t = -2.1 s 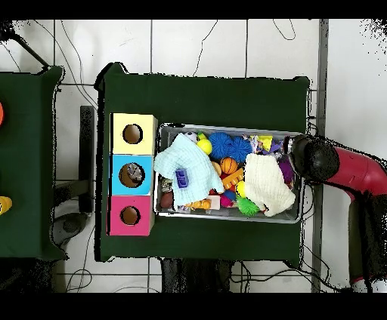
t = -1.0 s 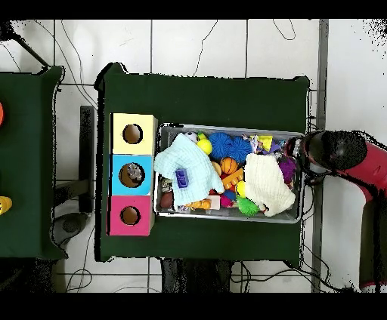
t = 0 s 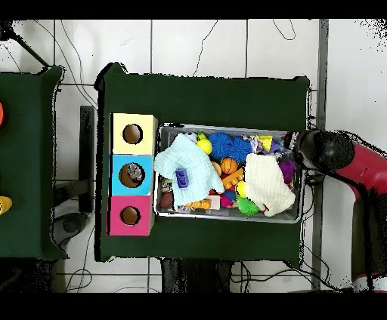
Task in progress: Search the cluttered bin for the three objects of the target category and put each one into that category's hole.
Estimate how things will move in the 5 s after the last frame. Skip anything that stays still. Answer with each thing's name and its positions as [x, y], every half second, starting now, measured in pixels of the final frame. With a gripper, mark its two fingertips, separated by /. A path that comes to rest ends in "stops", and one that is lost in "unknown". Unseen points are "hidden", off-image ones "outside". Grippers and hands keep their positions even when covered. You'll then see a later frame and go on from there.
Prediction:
blue toy in clear plastic wrapper: [284, 147] hidden hidden hidden [284, 147] [284, 147] [284, 147] [285, 147] [287, 145] [292, 144] [296, 142]
gripper: [290, 139]/[302, 141] [280, 137]/[292, 139] [278, 138]/[290, 139] [283, 146]/[295, 147] [285, 149]/[297, 150] [290, 144]/[302, 145] [294, 140]/[300, 141] [295, 139]/[301, 140] [298, 138]/[304, 139] [307, 133]/[313, 134] [312, 130]/[318, 131]

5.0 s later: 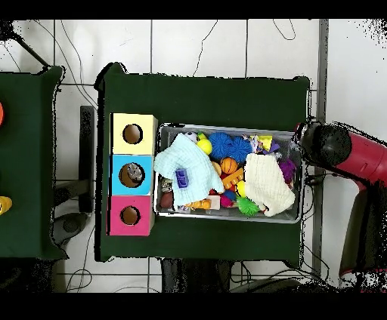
blue toy in clear plastic wrapper: [296, 142] [289, 142] [277, 143] [268, 143] hidden hidden hidden [254, 147] stops
gripper: [312, 130]/[318, 131] [303, 132]/[309, 133] [286, 132]/[292, 132] [276, 133]/[282, 133] [276, 132]/[276, 132] [271, 131]/[271, 131] [268, 132]/[282, 134] [287, 141]/[300, 145] [280, 143]/[292, 146] [266, 140]/[279, 141] [259, 137]/[272, 138]

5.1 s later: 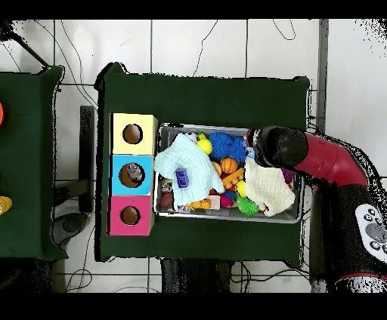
gripper: [258, 137]/[271, 138] [252, 131]/[265, 132] [244, 138]/[256, 138] [234, 160]/[246, 159] [238, 172]/[249, 171] [253, 174]/[265, 173] [255, 174]/[266, 174] [249, 175]/[260, 174] [241, 174]/[252, 173] [239, 171]/[250, 170] [239, 172]/[250, 171]

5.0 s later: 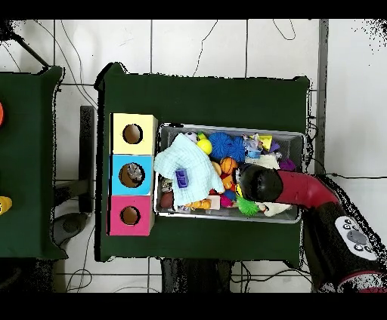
blue toy in clear plastic wrapper: [254, 147] [254, 147] [254, 147] [254, 147] [254, 147] [253, 146] [253, 146] [252, 145] [256, 144] [265, 138] [266, 134]
gripper: [239, 172]/[250, 171] [244, 173]/[256, 172] [254, 169]/[266, 168] [254, 169]/[266, 168] [249, 172]/[261, 171] [248, 170]/[259, 169] [249, 167]/[260, 167] [252, 167]/[257, 166] [256, 165]/[261, 164] [267, 155]/[272, 155] [267, 151]/[273, 151]

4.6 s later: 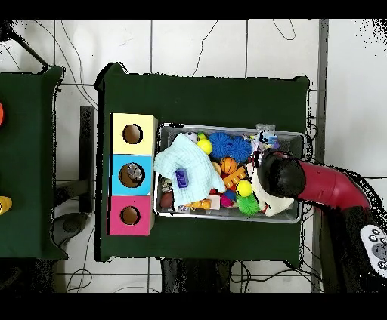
blue toy in clear plastic wrapper: [267, 137] [265, 133] [250, 128] [239, 123] [245, 112] [249, 104] [252, 101] [250, 102] [238, 110] [221, 118] [202, 119]
gripper: [267, 154]/[272, 154] [267, 150]/[272, 150] [253, 146]/[258, 146] [242, 143]/[247, 143] [239, 132]/[245, 134] [242, 126]/[247, 129] [242, 122]/[246, 126] [242, 117]/[246, 122] [227, 123]/[231, 128] [208, 132]/[211, 136] [192, 133]/[195, 138]

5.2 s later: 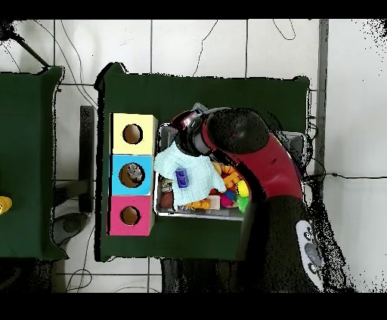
blue toy in clear plastic wrapper: [195, 117] [186, 115] [184, 113] [182, 119] [176, 127] [161, 133] [146, 135] [140, 140] [142, 146] [143, 150] [140, 153]
gripper: [179, 130]/[183, 135] [170, 128]/[173, 134] [168, 126]/[171, 131] [166, 131]/[168, 136] [159, 135]/[161, 141] [146, 132]/[148, 138] [136, 135]/[138, 141] [134, 142]/[136, 148] [137, 146]/[138, 152] [135, 152]/[136, 158] [131, 151]/[132, 157]

